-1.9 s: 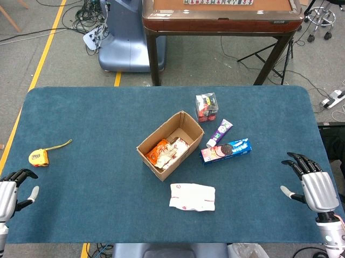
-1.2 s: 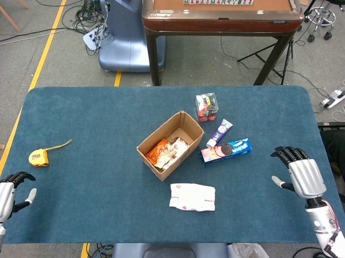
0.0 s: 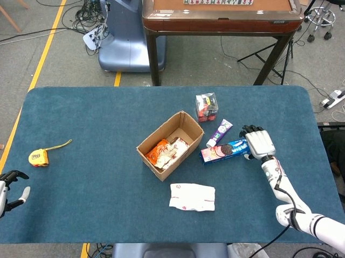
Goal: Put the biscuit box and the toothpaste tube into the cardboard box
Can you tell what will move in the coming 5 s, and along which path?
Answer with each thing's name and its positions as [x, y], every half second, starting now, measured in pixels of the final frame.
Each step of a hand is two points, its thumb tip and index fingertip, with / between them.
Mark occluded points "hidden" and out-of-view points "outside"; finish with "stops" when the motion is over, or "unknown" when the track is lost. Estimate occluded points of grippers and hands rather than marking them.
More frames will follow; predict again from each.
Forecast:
blue and pink biscuit box: [225, 151] [225, 151] [225, 151] [223, 151] [219, 153] [202, 145] [185, 134] [176, 134] [169, 140] [169, 145] [169, 145]
right robot hand: [245, 155]/[240, 135] [236, 157]/[230, 138] [232, 157]/[228, 141] [229, 156]/[225, 142] [228, 157]/[222, 141] [215, 149]/[207, 131] [198, 138]/[189, 119] [190, 136]/[179, 118] [188, 136]/[175, 114] [206, 134]/[193, 110] [227, 137]/[215, 114]

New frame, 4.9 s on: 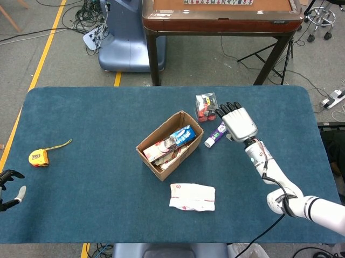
purple toothpaste tube: [218, 133] [218, 133] [218, 133] [218, 133] [219, 133] [219, 133] [217, 130] [218, 123] [210, 118] [193, 121] [188, 129]
right robot hand: [227, 135]/[216, 112] [225, 141]/[214, 121] [222, 146]/[212, 128] [215, 144]/[206, 128] [214, 143]/[205, 130] [215, 143]/[207, 131] [219, 140]/[212, 127] [224, 134]/[220, 118] [219, 131]/[213, 114] [203, 135]/[196, 117] [197, 141]/[190, 124]

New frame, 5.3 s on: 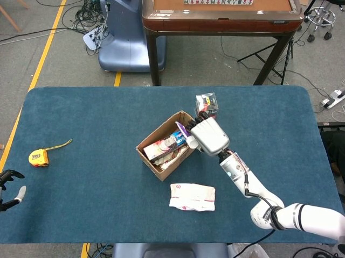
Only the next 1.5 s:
purple toothpaste tube: [187, 135] [176, 138] stops
right robot hand: [196, 145]/[187, 129] [192, 145]/[174, 114] [238, 148]/[233, 126] [294, 166]/[296, 144]

